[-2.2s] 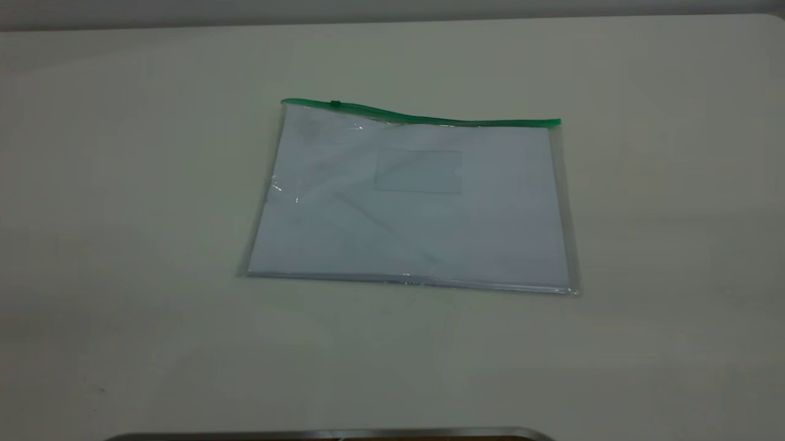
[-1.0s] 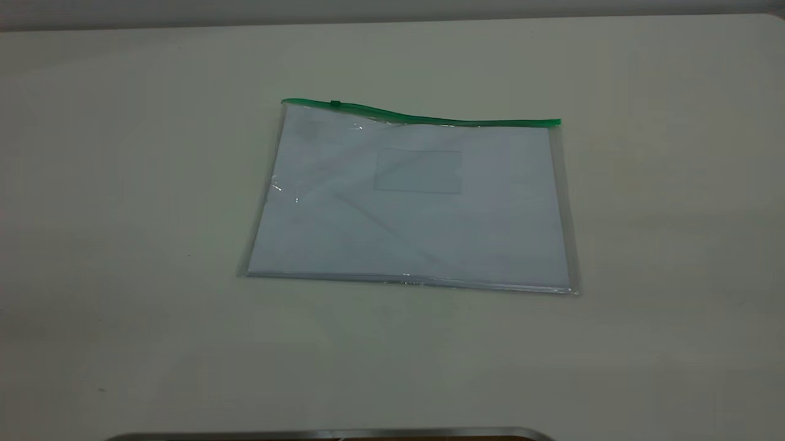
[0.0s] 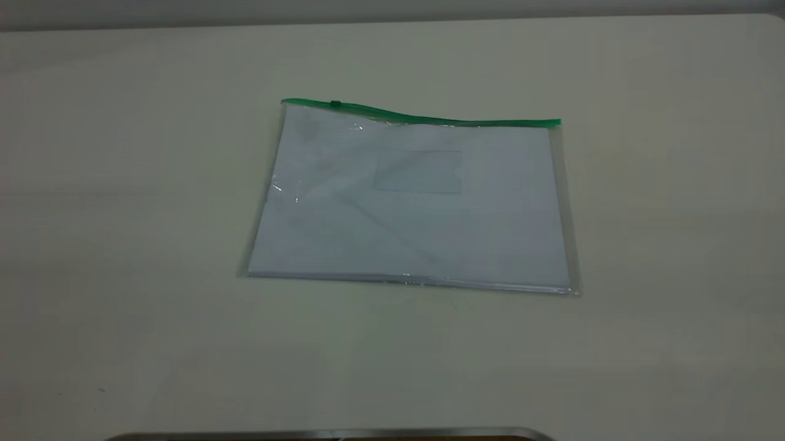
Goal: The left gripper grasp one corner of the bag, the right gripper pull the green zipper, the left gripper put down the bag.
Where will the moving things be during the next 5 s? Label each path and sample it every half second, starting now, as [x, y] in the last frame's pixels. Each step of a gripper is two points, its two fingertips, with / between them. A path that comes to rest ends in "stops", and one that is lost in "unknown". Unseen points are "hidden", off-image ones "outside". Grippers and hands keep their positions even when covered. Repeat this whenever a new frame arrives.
clear document bag with green zipper: [412, 198] [412, 198] [412, 198] [412, 198] [412, 198] [412, 198] [418, 200] [427, 203] stops
robot's left gripper: outside outside outside [139, 22]/[181, 10] [207, 96]/[241, 85] [249, 115]/[277, 104] [283, 132]/[311, 122] [300, 127]/[318, 120] [297, 125]/[311, 121] [299, 111]/[322, 102] [315, 121]/[335, 110]

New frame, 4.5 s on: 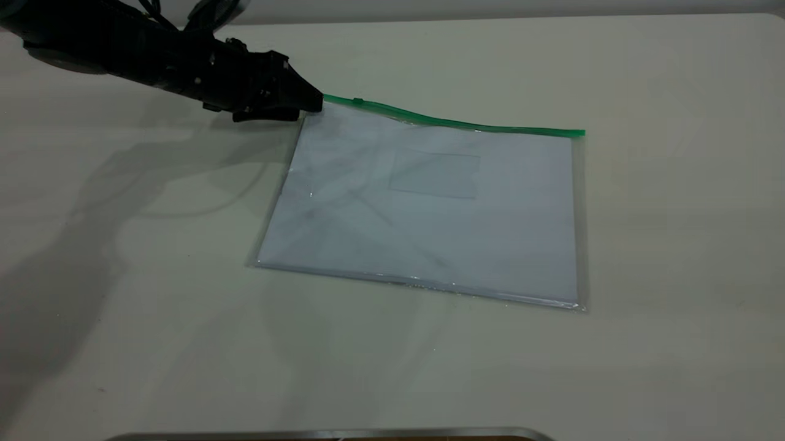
clear document bag with green zipper: [429, 205] [429, 206] [429, 208] [421, 215] [406, 227] [406, 239] [429, 249] [460, 254] [466, 253] [473, 250] [475, 248]
robot's left gripper: [298, 111]/[321, 102] [314, 121]/[335, 110] [328, 114]/[330, 113] [297, 117]/[297, 119] [287, 91]/[286, 93] [349, 118]/[347, 121] [384, 115]/[382, 118] [422, 102]/[420, 106] [427, 98]/[426, 101] [432, 93]/[431, 96] [438, 89]/[437, 92]
robot's right gripper: outside outside outside outside [738, 25]/[769, 12] [598, 36]/[620, 23] [469, 104]/[487, 86] [449, 111]/[467, 91] [456, 104]/[473, 87] [461, 98]/[468, 90] [468, 102]/[469, 100]

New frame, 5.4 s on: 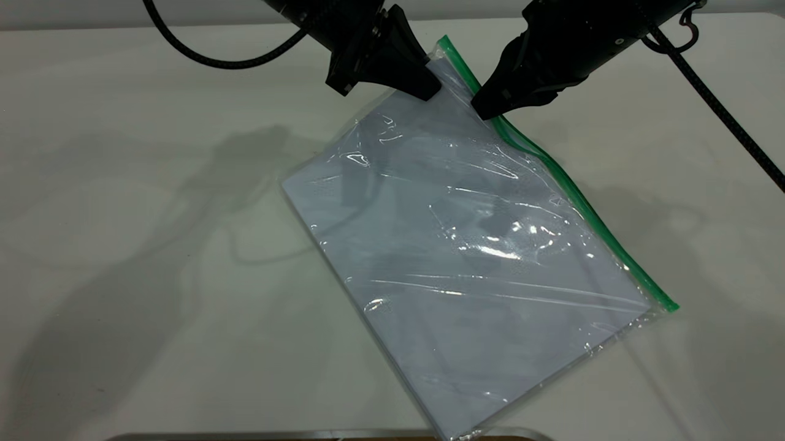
clear document bag with green zipper: [473, 245] [454, 216] [449, 198] [451, 180] [451, 179] [446, 189] [447, 199] [460, 216] [466, 222] stops
robot's left gripper: [440, 85]/[439, 88] [420, 62]/[419, 65] [405, 51]/[405, 54] [380, 42]/[380, 44] [372, 53]/[372, 55] [355, 72]/[355, 75] [343, 83]/[343, 85] [343, 82]/[343, 86] [327, 72]/[332, 92] outside outside
robot's right gripper: [485, 112]/[487, 110] [498, 112]/[499, 110] [512, 112]/[514, 111] [560, 127]/[562, 125] [594, 142]/[596, 141] [615, 158]/[617, 157] [622, 156]/[624, 154] [622, 154]/[626, 152] [630, 152]/[660, 138] outside outside

